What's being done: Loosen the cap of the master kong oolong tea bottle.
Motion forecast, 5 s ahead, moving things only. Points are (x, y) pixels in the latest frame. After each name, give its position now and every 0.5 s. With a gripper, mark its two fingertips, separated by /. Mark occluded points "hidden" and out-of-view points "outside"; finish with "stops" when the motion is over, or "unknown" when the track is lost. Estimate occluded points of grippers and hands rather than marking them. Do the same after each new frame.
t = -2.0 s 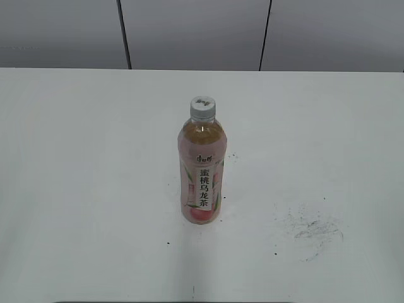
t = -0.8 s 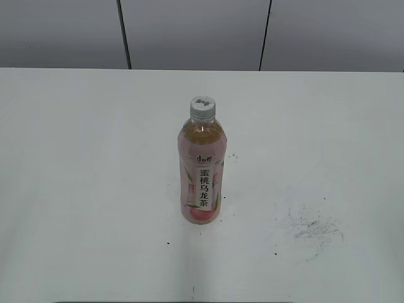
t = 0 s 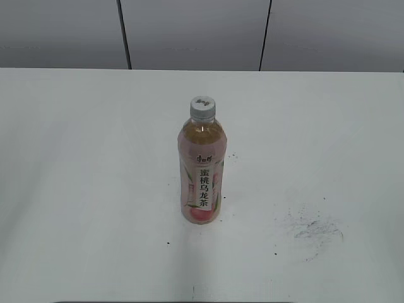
robot's left gripper: outside outside (44, 38)/(77, 44) (95, 117)/(118, 145) (132, 138)/(151, 167) (181, 118)/(199, 146) (216, 122)/(234, 148) (218, 130)/(236, 155) (220, 134)/(233, 152) stops

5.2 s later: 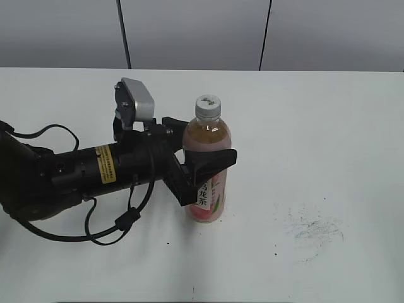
robot's right gripper: outside (386, 102)/outside (263, 17)/(285, 4) (185, 66)/(214, 56) (199, 99)/(227, 89) (198, 110)/(225, 99) (202, 113)/(219, 105) (210, 116)/(210, 99) (215, 115)/(201, 100) (213, 114)/(192, 105) (198, 133)/(195, 95)

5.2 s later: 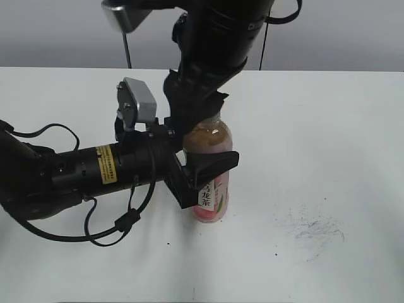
pink oolong tea bottle: (208, 167) (208, 167) (207, 167) (207, 167) (207, 167) (206, 165) (209, 169) (212, 174) stops
white bottle cap: (208, 109) (208, 109) (207, 109) (207, 109) (206, 108) (204, 107) (208, 112) (213, 117) stops
robot's left gripper: (221, 135)/(234, 154) (222, 135)/(235, 154) (222, 135)/(235, 155) (222, 136)/(235, 155) (222, 137)/(235, 156) (220, 134)/(233, 153) (223, 138)/(235, 158) (227, 145)/(238, 167) stops
robot's right gripper: (185, 126)/(200, 96) (191, 114)/(220, 102) (200, 112)/(217, 103) (203, 116)/(211, 102) (211, 117)/(202, 100) (206, 107)/(204, 106) (201, 128)/(198, 96) (201, 124)/(221, 105) (207, 127)/(227, 112) (207, 126)/(231, 108) (211, 121)/(236, 103)

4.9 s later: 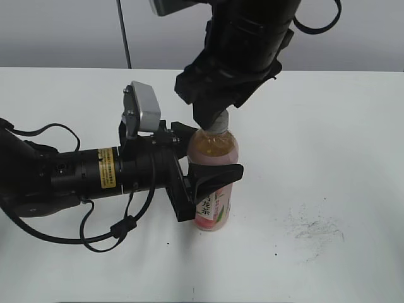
robot's right gripper: (210, 120)/(235, 101) (211, 125)/(236, 105) (212, 124)/(237, 104) (213, 125)/(239, 102) (213, 128)/(237, 105) (212, 128)/(234, 108) (213, 128)/(224, 114) (221, 132)/(213, 115) (229, 126)/(206, 121) (233, 130)/(208, 113) (223, 139)/(223, 103)

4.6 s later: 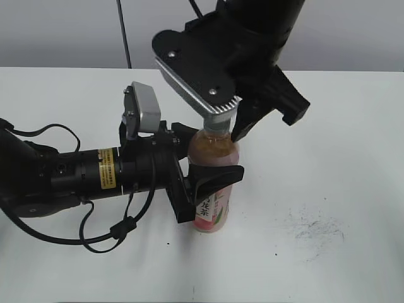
robot's right gripper: (236, 132)/(209, 109) (214, 141)/(220, 108) (201, 126)/(236, 110) (199, 112)/(237, 105) (200, 122)/(237, 115) (207, 122)/(227, 116) (209, 132)/(212, 115) (220, 133)/(202, 119) (225, 128)/(201, 123) (235, 135)/(205, 103) (203, 135)/(227, 108)

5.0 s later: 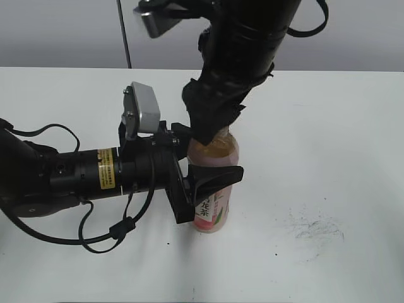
robot's right gripper: (204, 136)/(226, 107) (205, 125)/(242, 107) (196, 130)/(227, 116) (201, 128)/(233, 114) (203, 132)/(235, 119) (205, 131)/(232, 120) (214, 131)/(227, 119) (224, 134)/(213, 116) (225, 124)/(201, 119) (221, 120)/(199, 119) (223, 117)/(200, 118)

